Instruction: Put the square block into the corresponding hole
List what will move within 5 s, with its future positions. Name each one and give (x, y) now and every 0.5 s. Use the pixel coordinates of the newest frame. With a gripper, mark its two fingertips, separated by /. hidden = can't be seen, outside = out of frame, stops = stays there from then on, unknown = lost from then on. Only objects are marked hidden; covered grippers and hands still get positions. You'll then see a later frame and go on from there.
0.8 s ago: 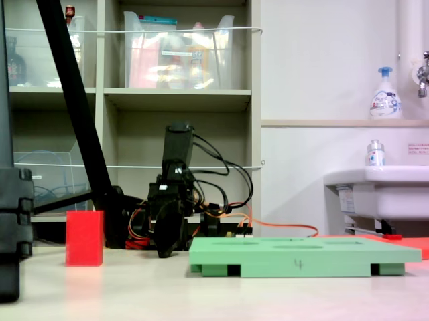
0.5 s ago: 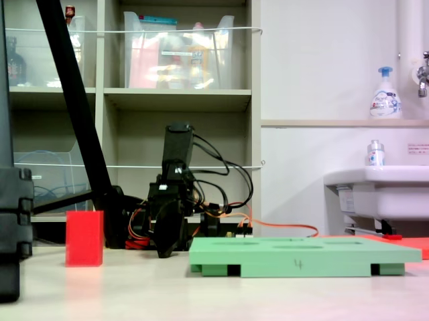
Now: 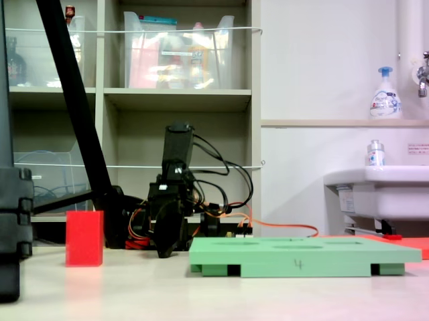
red square block: (84, 239) (84, 239) (84, 239) (84, 239) (84, 239) (86, 238) (88, 237) (91, 236) (147, 195) (240, 187) (297, 200)
gripper: (173, 285)/(171, 264) (146, 268)/(150, 253) (149, 198)/(164, 189) (138, 183)/(150, 177) (128, 196)/(130, 200) (123, 210)/(124, 220) (121, 229)/(120, 237) (122, 225)/(123, 233) (146, 198)/(161, 197) (217, 191)/(252, 190) (267, 207)/(301, 206)

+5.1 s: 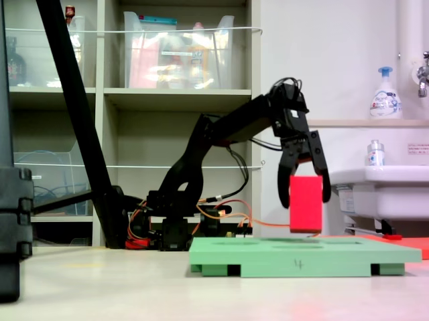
red square block: (306, 204) (320, 213) (338, 212) (345, 233) (343, 236) (342, 238) stops
gripper: (270, 209)/(303, 208) (284, 221)/(317, 220) (302, 226)/(335, 223) (306, 242)/(338, 240) (279, 240)/(341, 234) (233, 151)/(297, 132) (177, 129)/(195, 93) (176, 216)/(188, 200) (177, 286)/(183, 263) (177, 285)/(181, 265) (175, 285)/(177, 265)

